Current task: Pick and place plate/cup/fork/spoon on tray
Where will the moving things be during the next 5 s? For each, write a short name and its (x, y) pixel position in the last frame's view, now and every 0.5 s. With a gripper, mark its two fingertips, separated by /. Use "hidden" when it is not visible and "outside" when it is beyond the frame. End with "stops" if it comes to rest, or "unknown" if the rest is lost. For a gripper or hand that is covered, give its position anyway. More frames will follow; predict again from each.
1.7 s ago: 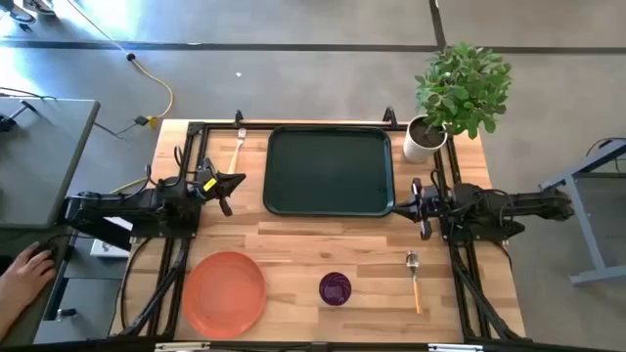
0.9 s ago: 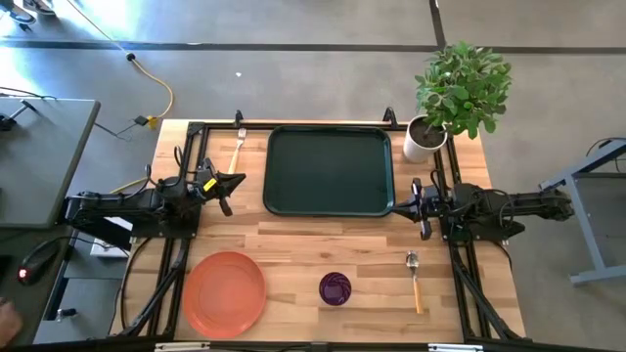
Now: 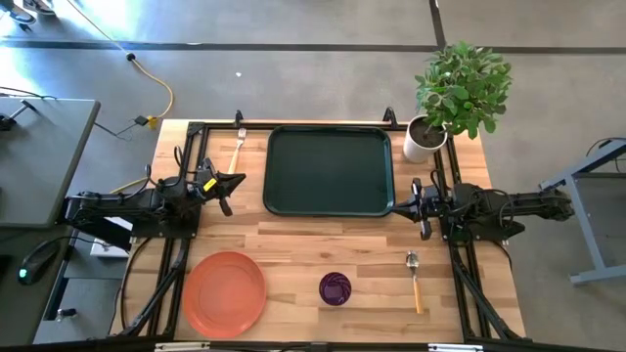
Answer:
robot's left gripper: (246, 175)/(246, 175) (245, 175)/(246, 175) (245, 175)/(246, 175) (245, 173)/(245, 173) (244, 172)/(244, 172) (251, 187)/(251, 188) (262, 201)/(263, 203) (259, 236)/(260, 239) (237, 244)/(237, 253) (228, 243)/(229, 251) (229, 254)/(229, 255)
robot's right gripper: (391, 210)/(391, 210) (391, 210)/(391, 210) (391, 210)/(391, 210) (392, 211)/(392, 211) (392, 204)/(392, 204) (397, 186)/(397, 186) (392, 185)/(392, 185) (394, 181)/(394, 181) (389, 201)/(389, 201) (382, 200)/(382, 200) (378, 197)/(378, 197)

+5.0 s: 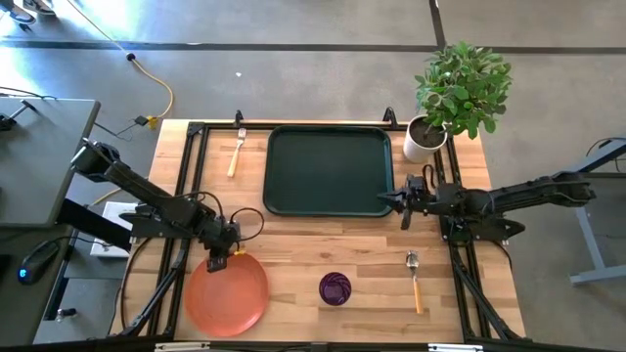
orange plate: (226, 294) (246, 283) (264, 278) (306, 213) (319, 185) (325, 170) stops
robot's left gripper: (229, 254)/(229, 255) (247, 242)/(247, 243) (264, 236)/(264, 236) (287, 186)/(287, 187) (290, 137)/(290, 137) (301, 143)/(301, 144) (301, 147)/(302, 148) (297, 139)/(301, 143) (267, 138)/(273, 142) (241, 136)/(246, 138) (238, 144)/(243, 145)
robot's right gripper: (378, 197)/(378, 197) (378, 197)/(378, 197) (375, 212)/(375, 212) (374, 200)/(374, 200) (374, 204)/(374, 202) (374, 199)/(374, 197) (374, 198)/(374, 196) (377, 191)/(379, 190) (380, 200)/(381, 196) stops

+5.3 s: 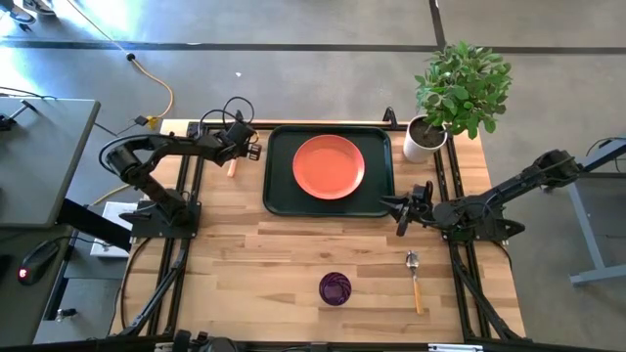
fork with orange handle: (237, 153) (238, 154) (231, 162) hidden hidden hidden hidden (314, 190) (315, 189) (330, 185) (360, 178)
robot's left gripper: (238, 144)/(243, 145) (240, 145)/(244, 146) (231, 155)/(236, 156) (224, 163)/(229, 164) (229, 166)/(231, 167) (245, 161)/(247, 163) (295, 179)/(297, 181) (307, 184)/(309, 186) (316, 187)/(318, 189) (318, 189)/(321, 192) (320, 194)/(323, 200)
robot's right gripper: (380, 203)/(382, 199) (380, 203)/(382, 199) (380, 203)/(382, 199) (380, 204)/(381, 200) (380, 204)/(381, 201) (378, 203)/(380, 199) (363, 212)/(365, 202) (337, 195)/(345, 181) (335, 185)/(342, 178) (340, 182)/(340, 182) (369, 168)/(369, 168)

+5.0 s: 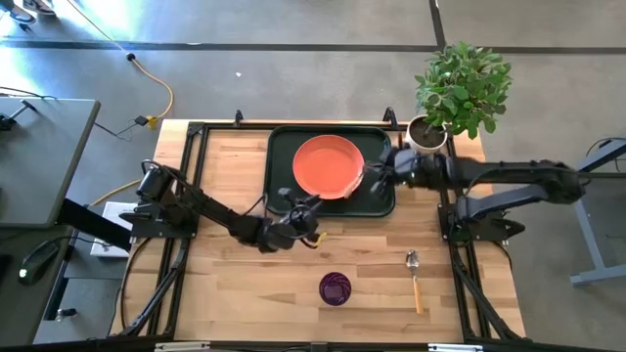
fork with orange handle: (360, 178) (375, 171) (374, 165) (374, 163) (373, 164) (369, 167) (369, 170) (373, 170) (375, 170) (375, 170) (383, 172)
robot's left gripper: (320, 194)/(323, 200) (321, 188)/(323, 192) (310, 182)/(311, 184) (301, 180)/(301, 182) (300, 178)/(301, 179) (286, 174)/(286, 175) (281, 173)/(281, 174) (280, 166)/(281, 167) (270, 169)/(271, 170) (270, 162)/(271, 163) (270, 162)/(271, 163)
robot's right gripper: (369, 168)/(369, 168) (376, 160)/(376, 160) (372, 149)/(372, 149) (375, 146)/(375, 146) (364, 140)/(364, 140) (365, 150)/(365, 150) (364, 153)/(368, 151) (379, 154)/(382, 151) (378, 169)/(380, 167) (376, 162)/(376, 162) (383, 167)/(383, 167)

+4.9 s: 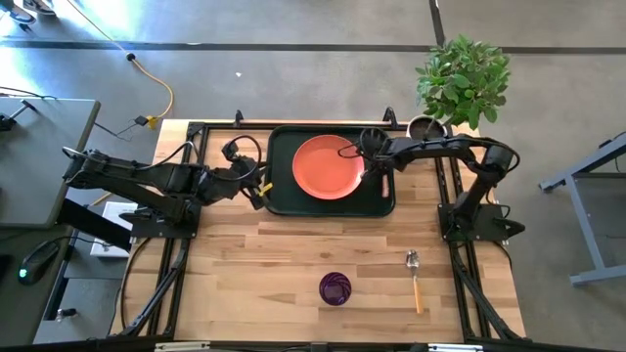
spoon with orange handle: (415, 282) (415, 282) (415, 282) (415, 282) (415, 282) (415, 282) (414, 282) (413, 283) (402, 257) (382, 199) (377, 172)
robot's right gripper: (380, 167)/(380, 167) (387, 164)/(387, 164) (382, 169)/(382, 169) (400, 202)/(400, 202) (415, 248)/(418, 242) (422, 263)/(427, 254) (414, 265)/(417, 258) (410, 264)/(410, 264) (389, 250)/(389, 250) (377, 172)/(377, 172) (372, 159)/(372, 159)

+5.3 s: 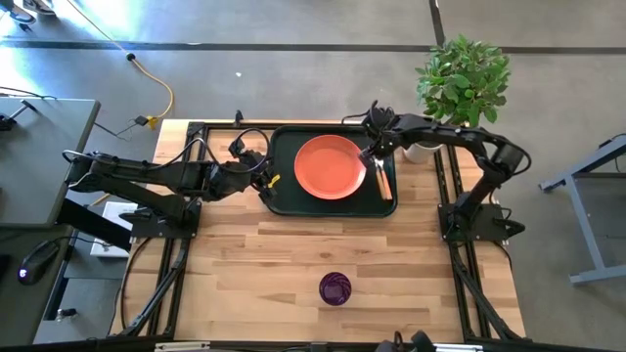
robot's left gripper: (274, 156)/(278, 162) (273, 156)/(277, 162) (272, 157)/(276, 163) (274, 158)/(277, 164) (279, 161)/(283, 167) (296, 170)/(298, 176) (292, 161)/(295, 167) (284, 157)/(287, 163) (311, 197)/(311, 204) (333, 217)/(332, 224) (347, 241)/(346, 248)
robot's right gripper: (375, 155)/(375, 155) (374, 154)/(377, 153) (368, 165)/(373, 161) (357, 188)/(361, 183) (362, 200)/(367, 194) (357, 226)/(360, 220) (344, 241)/(347, 235) (342, 253)/(344, 247) (381, 224)/(385, 218) (387, 226)/(391, 221) (386, 224)/(389, 220)

